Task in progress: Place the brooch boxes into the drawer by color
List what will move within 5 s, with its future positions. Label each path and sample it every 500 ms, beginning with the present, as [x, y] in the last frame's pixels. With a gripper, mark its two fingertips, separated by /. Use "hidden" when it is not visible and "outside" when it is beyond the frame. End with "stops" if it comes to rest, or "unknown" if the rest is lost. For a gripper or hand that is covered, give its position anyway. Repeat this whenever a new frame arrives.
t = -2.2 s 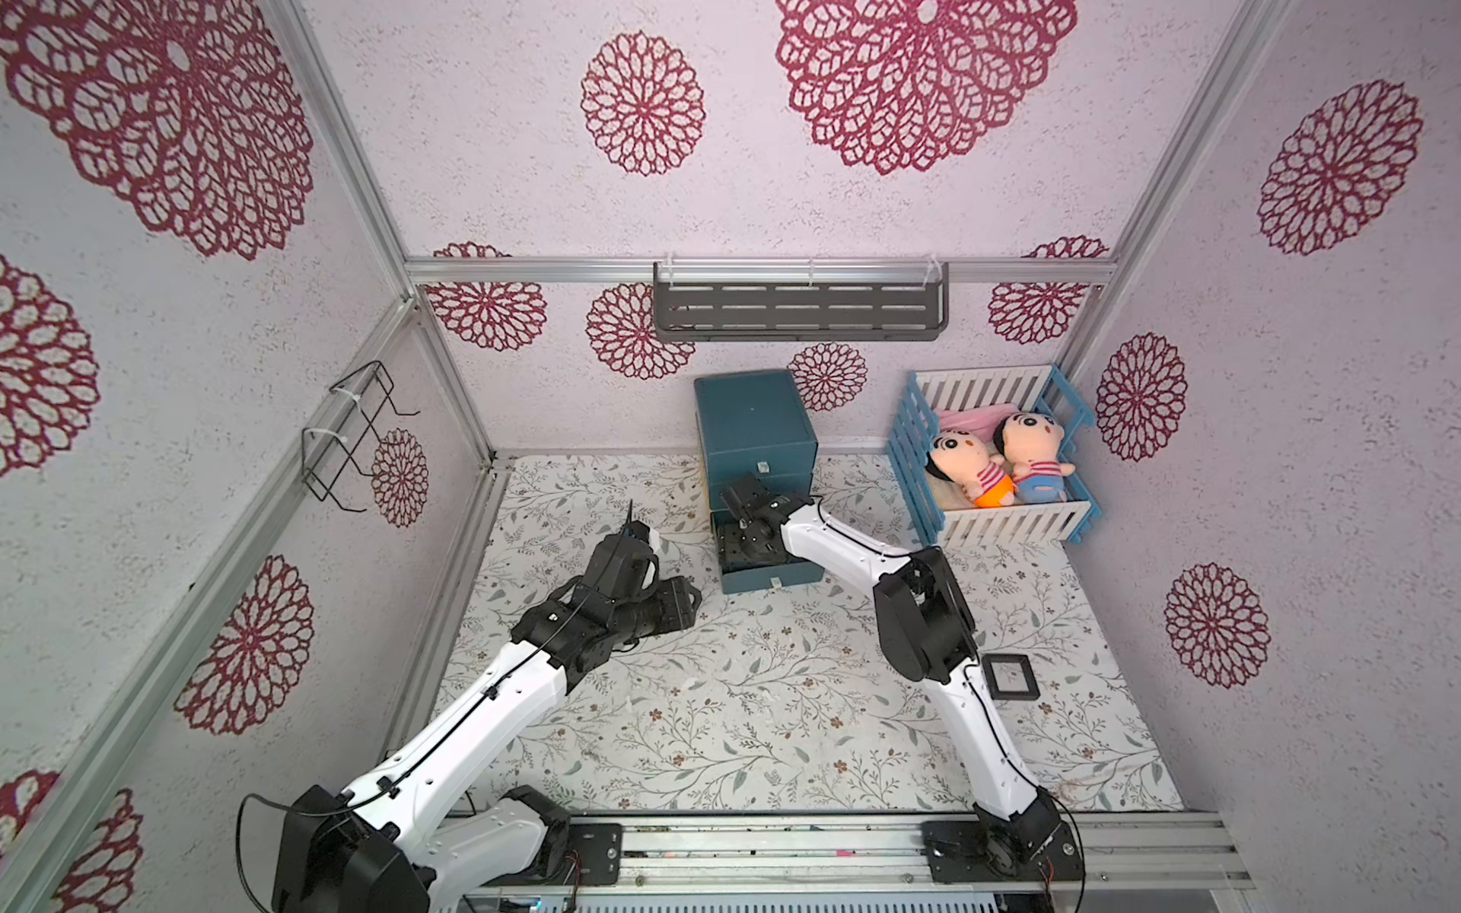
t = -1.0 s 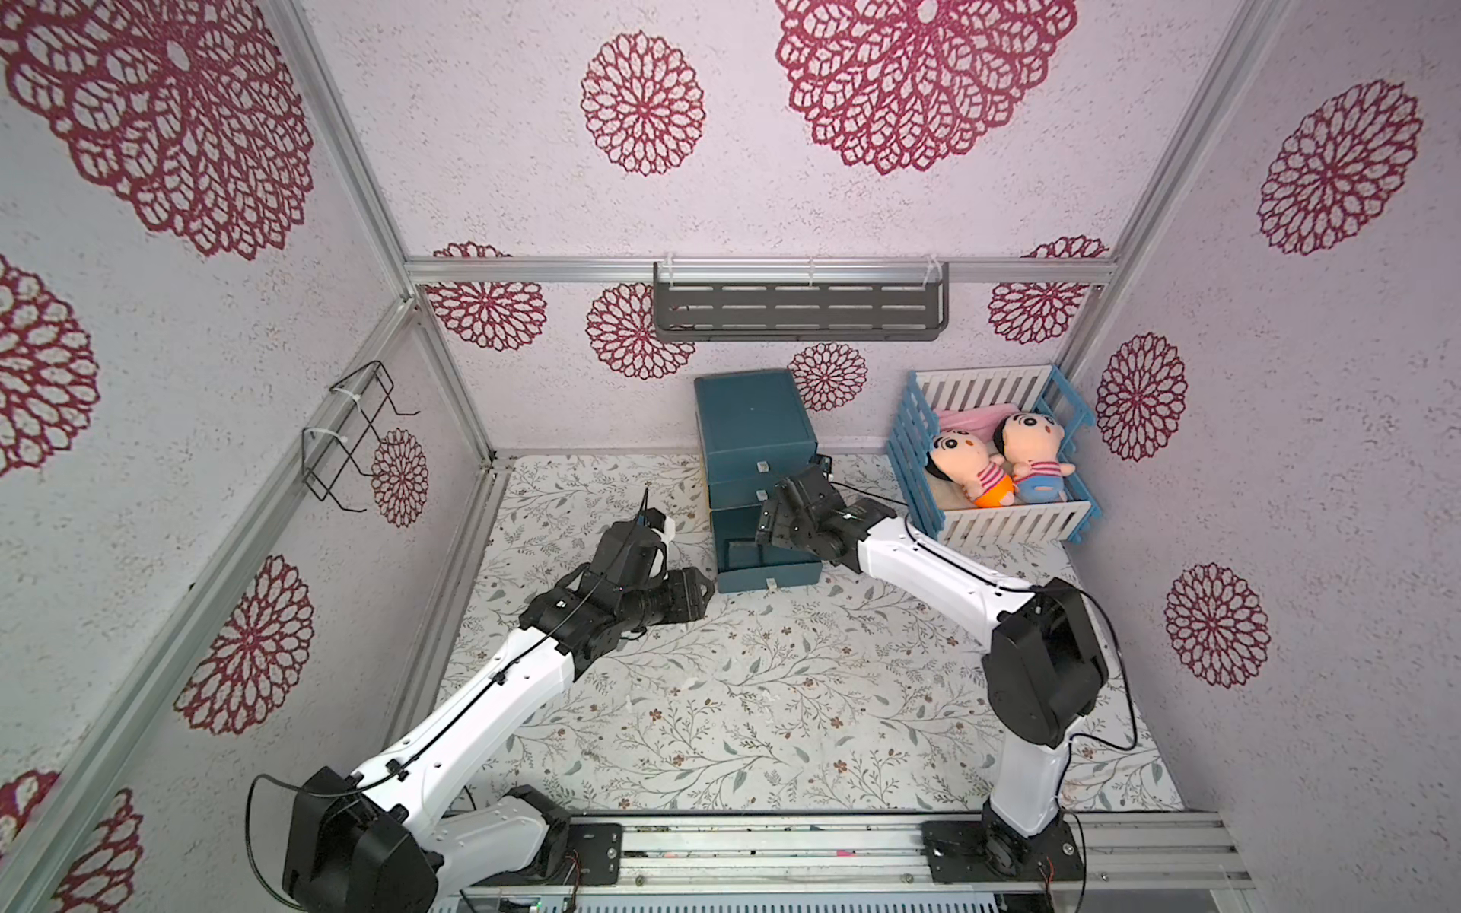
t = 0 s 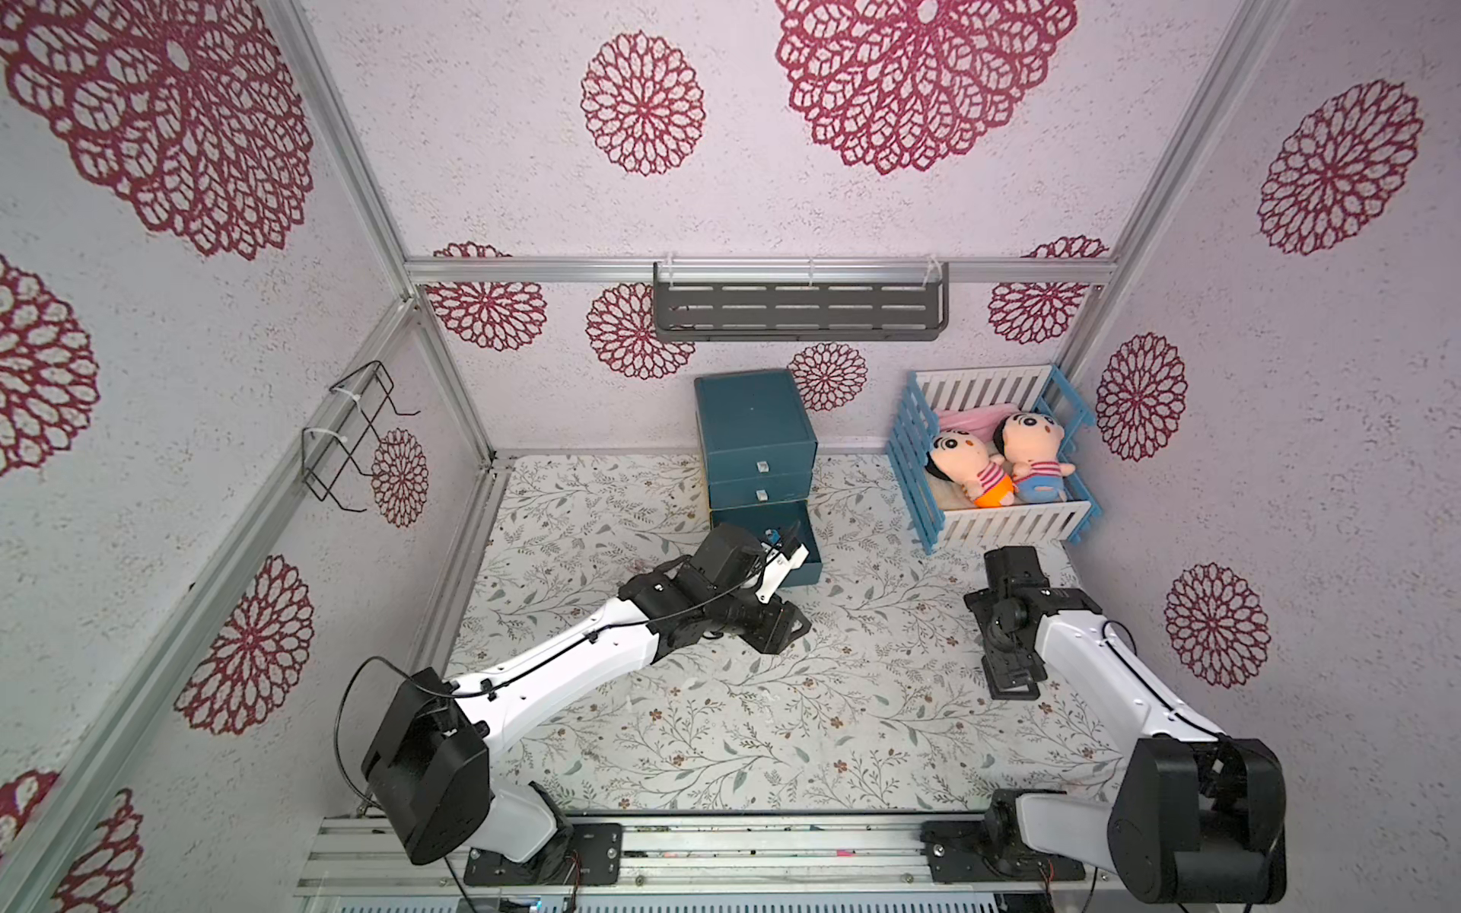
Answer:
black square brooch box: [1009, 676] [1009, 676] [1009, 676] [1009, 676] [1009, 675] [1009, 674] [1006, 663] [998, 644] [923, 604] [821, 557] [786, 542]
robot's left gripper: [786, 614]/[810, 630] [800, 618]/[823, 636] [798, 620]/[821, 639] [800, 618]/[823, 636] [800, 618]/[823, 636] [800, 617]/[823, 635] [800, 617]/[823, 635] [801, 616]/[824, 634] [774, 579]/[800, 592] [714, 559]/[743, 562] [676, 555]/[705, 550]
robot's right gripper: [983, 614]/[1006, 672] [1003, 638]/[1026, 697] [994, 641]/[1018, 699] [993, 643]/[1015, 697] [993, 642]/[1013, 694] [991, 646]/[1011, 694] [986, 651]/[1003, 692] [985, 644]/[1003, 686] [903, 573]/[939, 604] [800, 547]/[841, 560] [768, 537]/[809, 540]

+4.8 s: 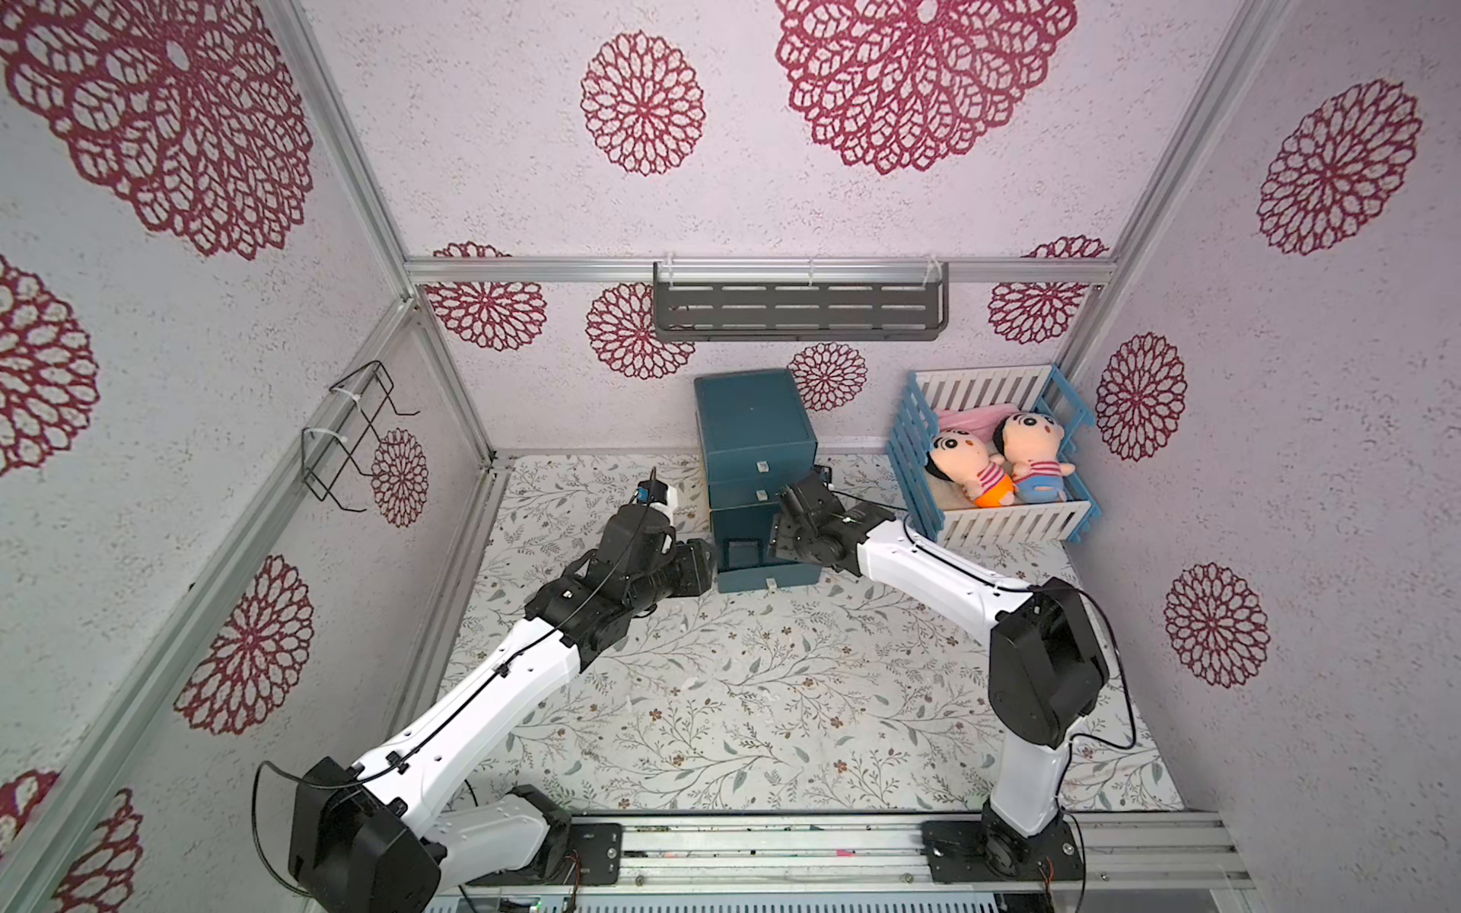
robot's left gripper: [685, 555]/[715, 552] [676, 555]/[705, 550] [679, 556]/[708, 551] [680, 556]/[709, 551] [681, 556]/[709, 551] [681, 557]/[710, 551] [680, 557]/[710, 551] [668, 526]/[699, 515] [679, 467]/[705, 448] [694, 453]/[717, 435] [699, 451]/[717, 436]
robot's right gripper: [777, 538]/[818, 545] [768, 540]/[808, 539] [767, 544]/[806, 542] [765, 547]/[803, 544] [767, 552]/[804, 549] [767, 552]/[807, 549] [763, 547]/[808, 545] [774, 512]/[820, 520] [788, 574]/[811, 600] [779, 587]/[789, 616] [777, 588]/[781, 607]

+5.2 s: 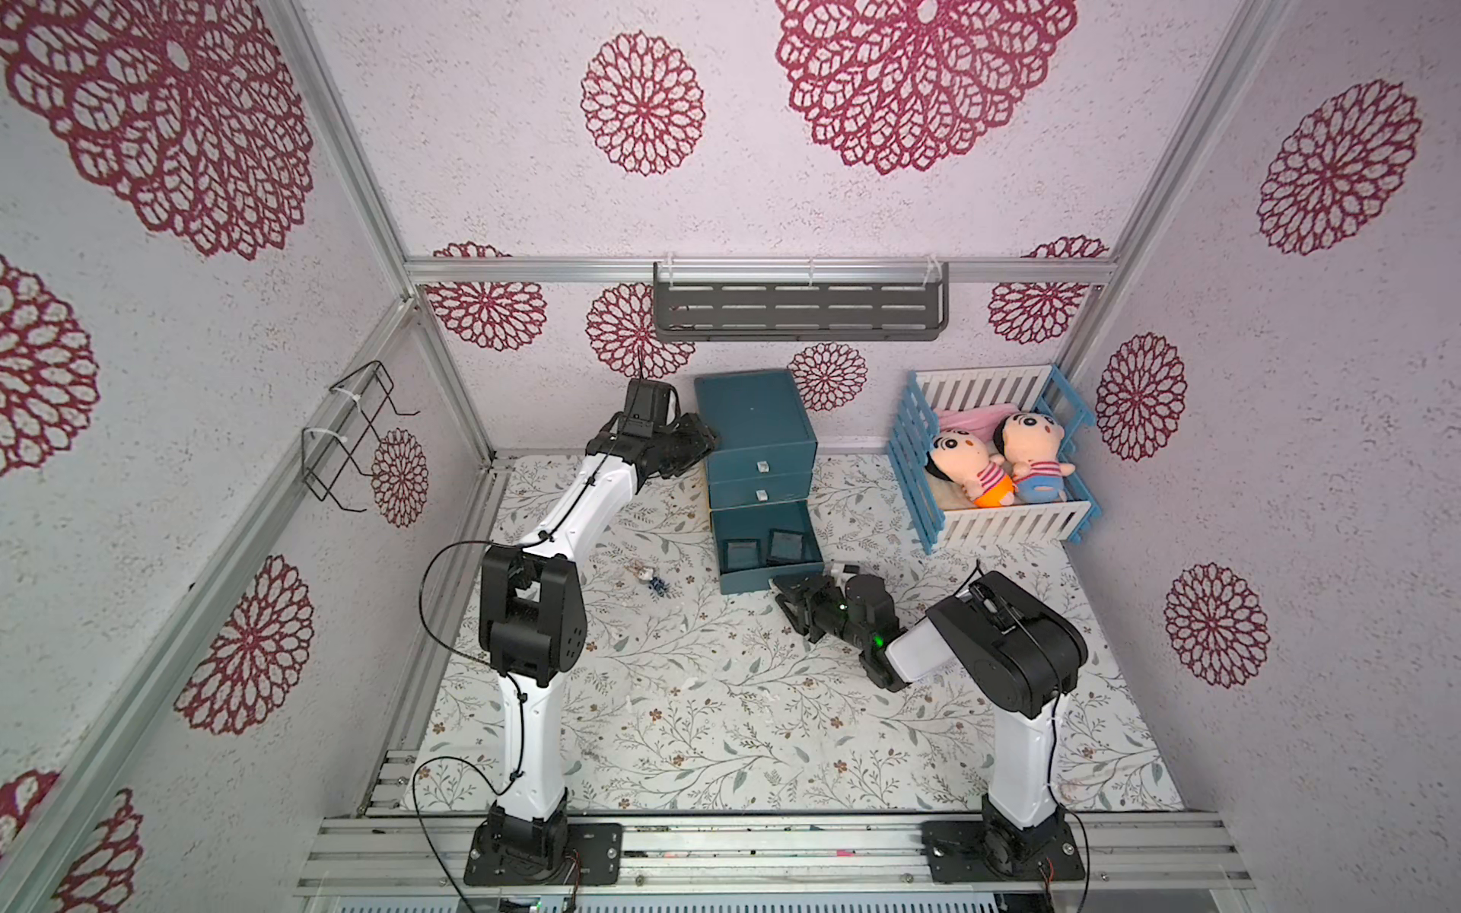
black square brooch box: [785, 546] [785, 543] [781, 530] [776, 514] hidden hidden hidden hidden hidden hidden hidden
teal drawer: [767, 548] [767, 546] [762, 532] [756, 508] [753, 491] stops
robot's left gripper: [699, 450]/[717, 436] [700, 451]/[718, 436] [700, 451]/[718, 437] [698, 454]/[716, 440] [698, 454]/[716, 441] [677, 451]/[699, 435] [585, 464]/[639, 436] [491, 558]/[555, 538] [491, 590]/[545, 569] [493, 579]/[548, 559] [493, 576]/[548, 556]
robot's right gripper: [776, 579]/[778, 597] [774, 578]/[775, 582] [770, 562]/[770, 563] [759, 531]/[759, 532] [753, 516]/[753, 524] [766, 507]/[782, 549] [889, 434]/[934, 463] [953, 534]/[1014, 554] [942, 562]/[1001, 575] [946, 577]/[1007, 588] [940, 561]/[999, 571]

